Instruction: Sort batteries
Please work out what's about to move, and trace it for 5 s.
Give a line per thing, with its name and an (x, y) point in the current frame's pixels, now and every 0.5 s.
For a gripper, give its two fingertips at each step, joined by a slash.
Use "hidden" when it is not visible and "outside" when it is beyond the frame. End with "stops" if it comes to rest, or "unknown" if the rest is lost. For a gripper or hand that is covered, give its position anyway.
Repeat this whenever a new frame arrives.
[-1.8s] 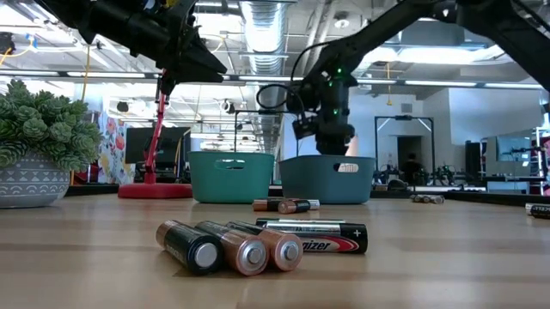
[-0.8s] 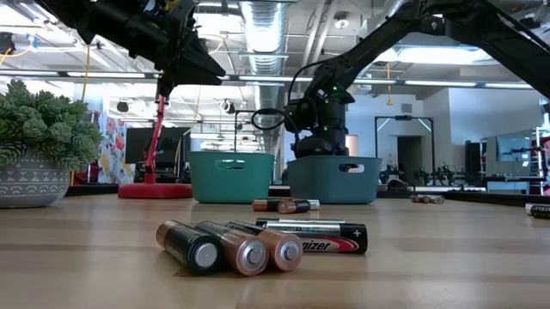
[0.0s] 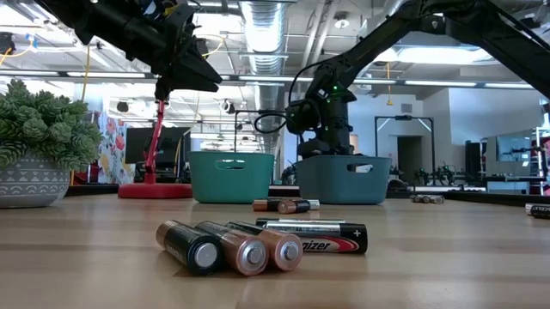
dark battery: (436, 199) (436, 199) (436, 199) (436, 199) (436, 199) (437, 199) (441, 199) stops
robot's right gripper: (342, 198)/(343, 198) (329, 178)/(335, 179) (342, 156)/(349, 158) (398, 140)/(405, 142) (430, 176)/(436, 178) (417, 186)/(423, 187) (428, 199)/(432, 198) (433, 200)/(436, 199) (443, 198)/(443, 198) (440, 194)/(441, 193) (436, 194)/(441, 193)

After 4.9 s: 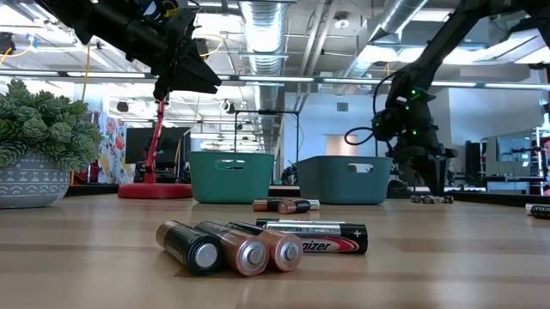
dark battery: (445, 199) (446, 199) (447, 199) (403, 169) (360, 138) hidden hidden hidden hidden hidden hidden
robot's left gripper: (216, 89)/(220, 83) (216, 89)/(220, 83) (216, 89)/(220, 83) (216, 90)/(219, 83) (216, 90)/(220, 83) (216, 90)/(220, 83) (216, 90)/(220, 83) (211, 99)/(217, 89) (212, 98)/(216, 91) (210, 91)/(213, 85) (256, 94)/(262, 88)
robot's right gripper: (438, 194)/(443, 193) (443, 206)/(448, 205) (445, 205)/(445, 205) (431, 168)/(431, 168) (351, 139)/(351, 139) (341, 185)/(344, 185) (336, 185)/(340, 186) (333, 185)/(342, 186) (328, 144)/(339, 148) (367, 105)/(377, 111) (411, 93)/(419, 103)

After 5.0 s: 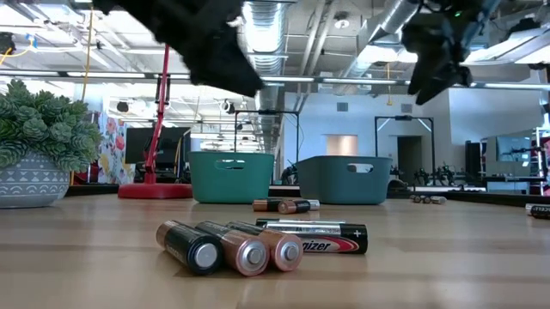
copper and black battery: (294, 207) (294, 207) (294, 207) (294, 207) (320, 208) (352, 208) (385, 209) (425, 210) (463, 211) (497, 212) (523, 212)
robot's left gripper: (256, 94)/(262, 88) (275, 147)/(293, 143) (262, 195)/(284, 199) (265, 197)/(285, 203) (267, 200)/(286, 207) (284, 214)/(305, 219) (301, 209)/(323, 212) (300, 167)/(317, 171) (258, 184)/(263, 192) (262, 184)/(265, 187) (265, 193)/(266, 195)
robot's right gripper: (411, 93)/(419, 103) (427, 85)/(431, 97) (427, 85)/(431, 96) (427, 85)/(430, 96) (427, 85)/(430, 96) (430, 83)/(432, 95) (430, 83)/(433, 95) (430, 83)/(433, 95) (429, 82)/(431, 94) (426, 81)/(430, 94) (419, 77)/(425, 91)

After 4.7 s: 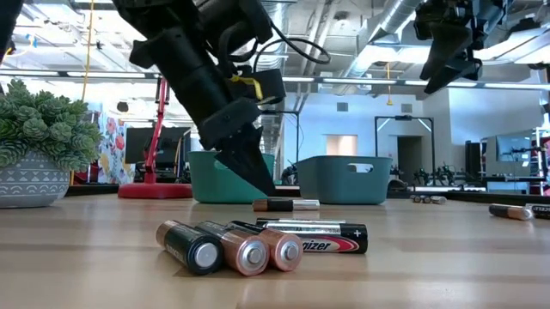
copper and black battery: (510, 212) (531, 212) stops
copper and black battery: (273, 205) (273, 205) (279, 206) (283, 205) (267, 186) (239, 157) hidden hidden hidden hidden hidden
robot's left gripper: (265, 188)/(268, 190) (266, 193)/(267, 195) (268, 210)/(271, 211) (268, 216)/(269, 216) (277, 154)/(278, 152) (220, 111)/(222, 110) (214, 164)/(215, 164) (223, 182)/(224, 182) (221, 182)/(222, 183) (243, 143)/(245, 142) (281, 112)/(282, 110)
robot's right gripper: (422, 78)/(427, 92) (419, 77)/(425, 91) (420, 78)/(425, 91) (421, 78)/(425, 91) (421, 78)/(426, 91) (419, 77)/(425, 91) (415, 80)/(424, 93) (410, 88)/(423, 100) (410, 90)/(423, 101) (411, 91)/(424, 101) (428, 100)/(440, 108)

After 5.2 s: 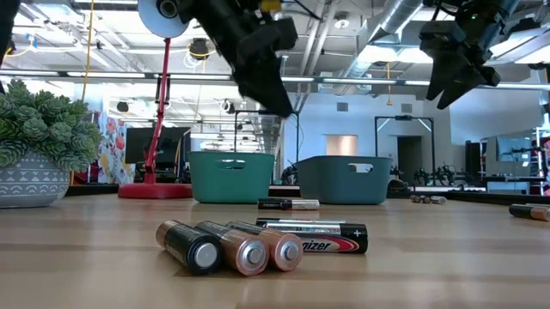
silver Energizer battery: (300, 204) (300, 204) (300, 204) (300, 204) (300, 205) (305, 205) (323, 206) (343, 206) (363, 206) (381, 206) (399, 206)
black battery: (276, 203) (276, 203) (276, 203) (276, 203) (276, 203) (276, 204) (274, 204) (273, 200) (277, 174) (276, 127) hidden
robot's left gripper: (284, 117)/(287, 114) (284, 154)/(286, 154) (285, 160)/(285, 160) (290, 177)/(289, 177) (281, 196)/(280, 198) (281, 201)/(282, 201) (279, 211)/(280, 212) (277, 209)/(277, 210) (290, 175)/(291, 175) (282, 129)/(283, 129) (247, 171)/(248, 171)

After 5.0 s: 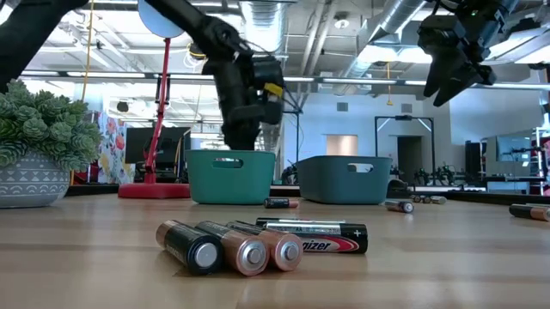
silver Energizer battery: (399, 206) (413, 206) (426, 206) (437, 206) (449, 206) (460, 206) (456, 206) (450, 206) stops
robot's left gripper: (247, 171)/(248, 171) (239, 192)/(239, 191) (240, 189)/(240, 189) (236, 191)/(236, 190) (238, 182)/(239, 181) (249, 146)/(254, 143) (266, 100)/(272, 96) (255, 82)/(264, 76) (270, 87)/(282, 77) (268, 116)/(281, 110) (253, 185)/(267, 188)
robot's right gripper: (425, 96)/(435, 105) (416, 92)/(429, 102) (409, 87)/(422, 99) (409, 88)/(422, 99) (411, 89)/(423, 100) (428, 98)/(440, 107) (439, 94)/(447, 104) (449, 87)/(452, 98) (455, 82)/(456, 94) stops

